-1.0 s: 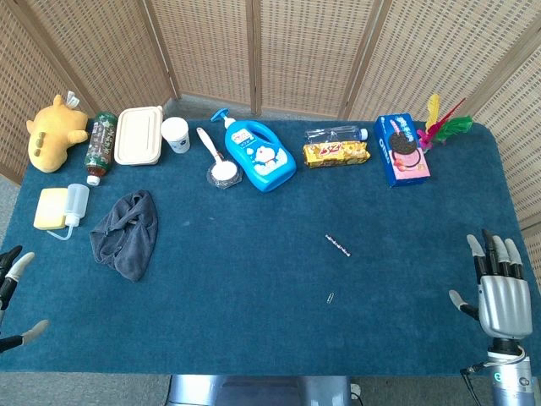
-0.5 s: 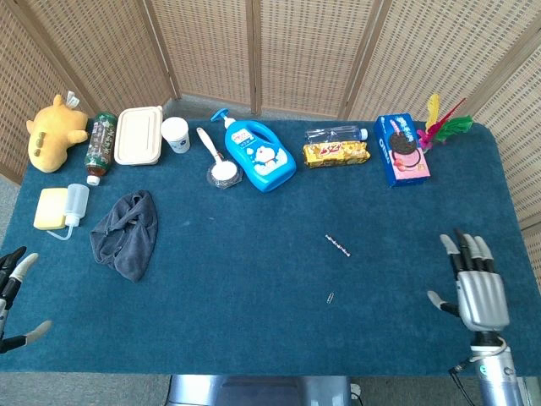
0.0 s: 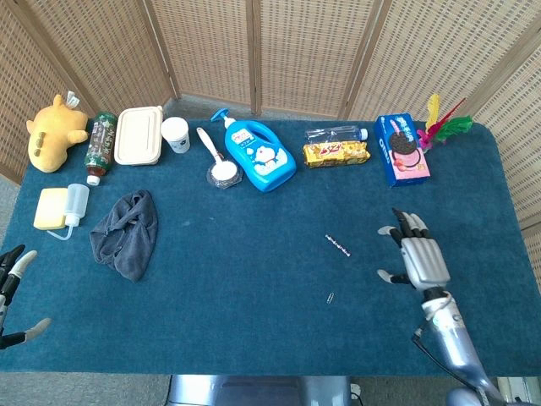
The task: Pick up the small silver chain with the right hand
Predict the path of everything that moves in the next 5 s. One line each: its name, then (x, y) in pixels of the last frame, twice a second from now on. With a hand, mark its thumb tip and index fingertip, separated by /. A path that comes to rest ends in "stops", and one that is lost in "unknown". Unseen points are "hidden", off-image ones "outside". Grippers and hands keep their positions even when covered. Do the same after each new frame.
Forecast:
small silver chain: (338, 245) (338, 245) (338, 245) (338, 245) (338, 245) (338, 245) (339, 244) (338, 243) (327, 243) (321, 247) (324, 251)
right robot hand: (379, 271)/(380, 231) (357, 253)/(359, 226) (345, 250)/(348, 233) (333, 245)/(336, 230) (330, 243)/(334, 230) (328, 244)/(332, 232) (331, 243)/(335, 234) (332, 242)/(335, 237) (323, 244)/(325, 239) (317, 249)/(319, 244) (320, 253)/(322, 247)

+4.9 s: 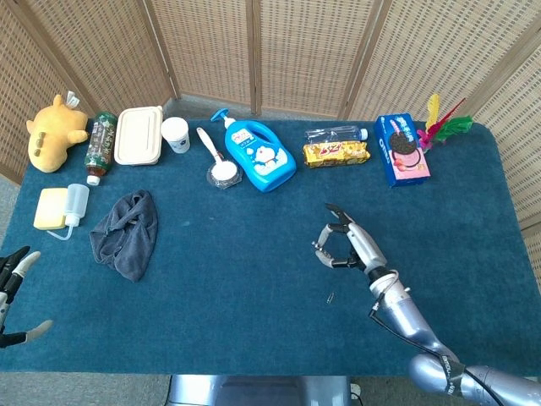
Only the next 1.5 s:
small silver chain: (321, 250) (336, 256) (337, 270) (321, 287)
right robot hand: (317, 251)/(319, 246) (331, 258)/(333, 253) (335, 271)/(336, 266) (319, 288)/(320, 282)

